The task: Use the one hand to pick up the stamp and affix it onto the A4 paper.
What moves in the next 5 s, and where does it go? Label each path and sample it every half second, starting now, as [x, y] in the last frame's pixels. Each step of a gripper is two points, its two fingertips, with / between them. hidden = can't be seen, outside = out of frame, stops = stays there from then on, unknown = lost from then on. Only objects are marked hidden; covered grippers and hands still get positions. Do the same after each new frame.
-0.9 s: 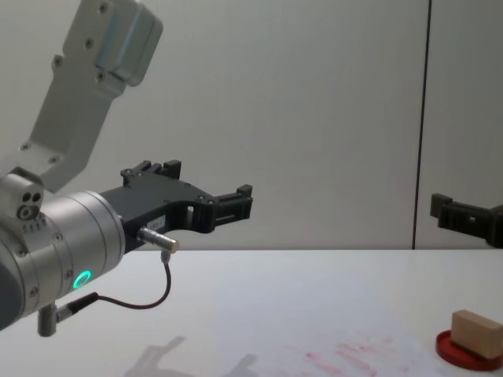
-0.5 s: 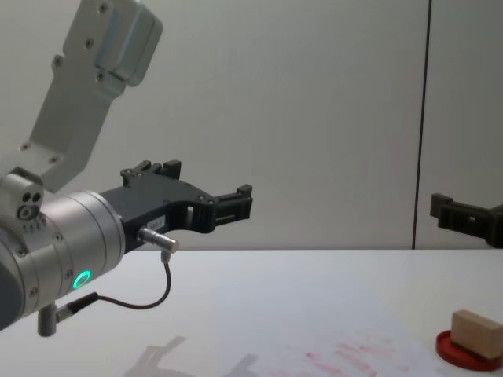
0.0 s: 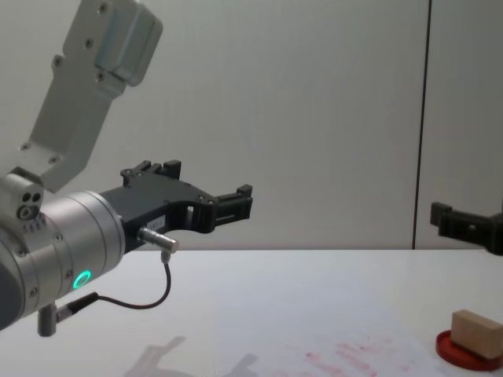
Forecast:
wooden block stamp: [478, 335] [478, 335] [478, 335] [477, 335] [465, 326] [437, 305] [408, 284] [370, 276] [324, 287] [306, 306] [290, 323]
right gripper: [437, 214]/[501, 200] [439, 269]/[501, 251] [449, 304]/[501, 284] [458, 329]/[499, 312] [454, 326]/[481, 314] [431, 304]/[455, 293] [408, 281]/[428, 272] [372, 272]/[390, 263] [325, 284]/[341, 275] [305, 302]/[321, 293] [289, 319]/[305, 311]

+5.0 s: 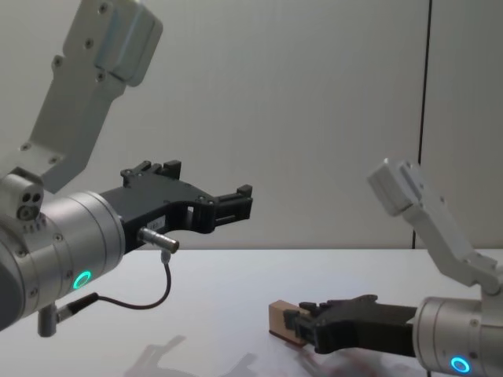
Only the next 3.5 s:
wooden block stamp: [290, 323] [290, 328] [293, 321] [329, 258] [390, 271] [441, 291] [466, 317] [475, 335]
right gripper: [289, 319]/[305, 311] [289, 327]/[305, 317] [294, 320]/[310, 313] [331, 258]/[347, 250] [394, 271]/[411, 263] [445, 291]/[462, 282] [468, 316]/[487, 306] [475, 332]/[495, 320]

